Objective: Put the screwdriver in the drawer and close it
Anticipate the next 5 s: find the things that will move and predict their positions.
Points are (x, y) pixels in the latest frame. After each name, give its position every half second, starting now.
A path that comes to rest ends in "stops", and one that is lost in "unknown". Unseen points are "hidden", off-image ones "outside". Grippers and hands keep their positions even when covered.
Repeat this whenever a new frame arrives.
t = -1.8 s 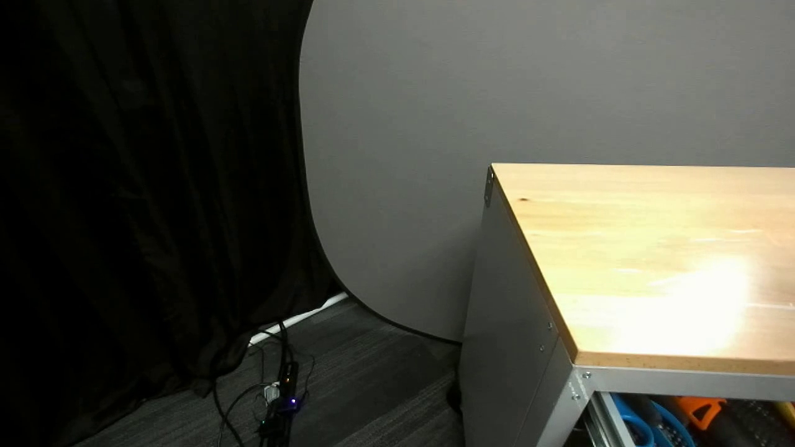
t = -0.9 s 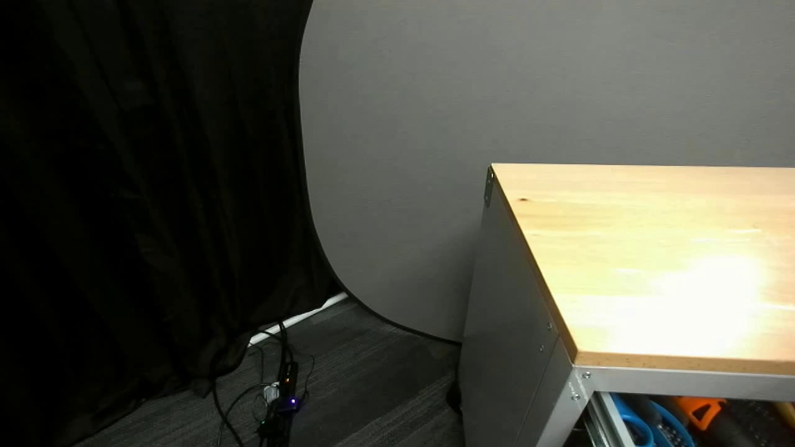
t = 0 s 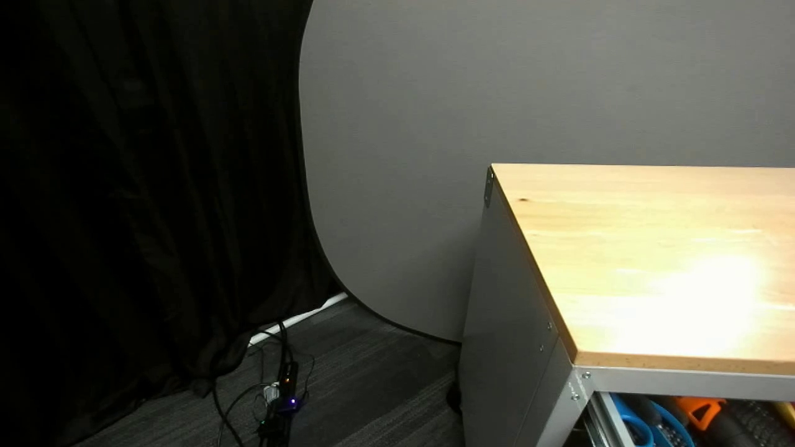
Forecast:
metal tool drawer: (703, 430) (703, 430) (702, 428) (701, 426) (700, 424) (697, 422) (695, 420) (693, 419) stops

